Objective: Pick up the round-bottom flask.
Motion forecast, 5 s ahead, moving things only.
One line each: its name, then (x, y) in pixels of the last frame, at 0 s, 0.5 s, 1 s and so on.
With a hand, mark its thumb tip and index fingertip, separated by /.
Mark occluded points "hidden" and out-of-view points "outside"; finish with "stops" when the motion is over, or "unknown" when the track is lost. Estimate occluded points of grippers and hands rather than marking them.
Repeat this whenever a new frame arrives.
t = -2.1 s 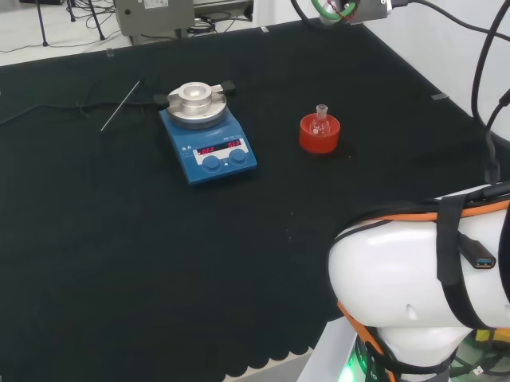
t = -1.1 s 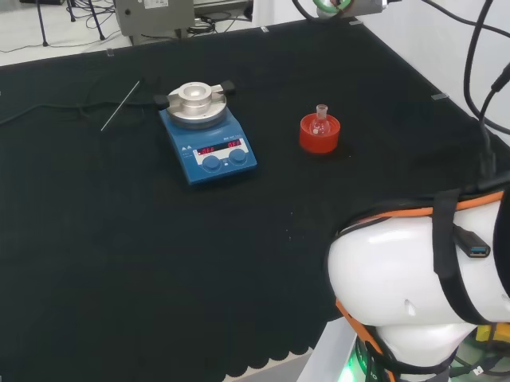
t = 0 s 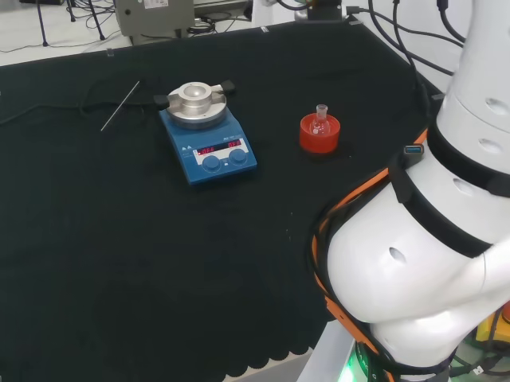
five-fingered robot hand: outside outside outside (309, 40)/(330, 13) (311, 90)/(334, 55) (309, 104)/(333, 70) (307, 110)/(330, 77) (304, 113)/(328, 80) (302, 115)/(325, 83) (302, 115)/(325, 83) (305, 112)/(326, 81)

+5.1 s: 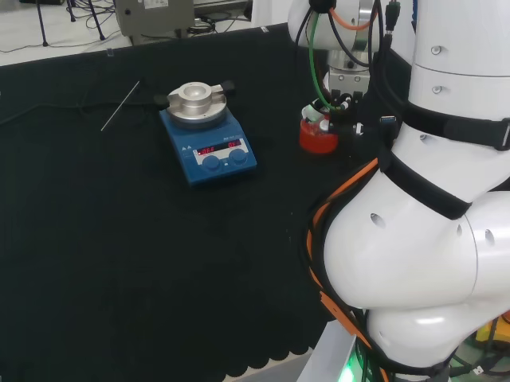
five-fingered robot hand: (305, 111)/(326, 81) (303, 111)/(327, 80) (300, 109)/(329, 78) (304, 118)/(331, 86) (306, 125)/(327, 97) (303, 131)/(322, 100) (303, 133)/(319, 101) (306, 132)/(319, 102) (308, 131)/(319, 104) (310, 129)/(321, 106) (311, 128)/(321, 107)

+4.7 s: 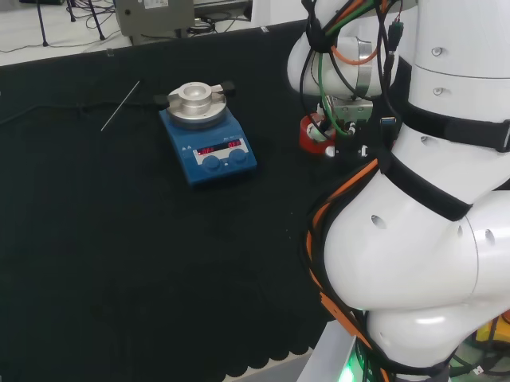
five-fingered robot hand: (311, 128)/(321, 107) (311, 128)/(321, 107) (308, 128)/(320, 108) (306, 126)/(319, 109) (304, 123)/(318, 109) (302, 122)/(317, 110) (298, 127)/(313, 110) (295, 132)/(308, 110) (295, 130)/(308, 110) stops

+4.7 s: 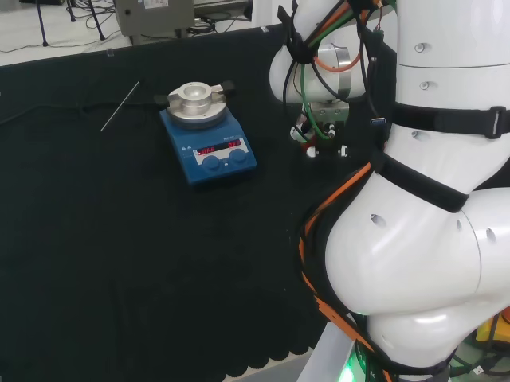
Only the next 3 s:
five-fingered robot hand: (296, 129)/(309, 110) (296, 126)/(310, 109) (297, 124)/(310, 109) (297, 119)/(311, 106) (297, 107)/(313, 94) (293, 94)/(312, 79) (284, 80)/(303, 66)

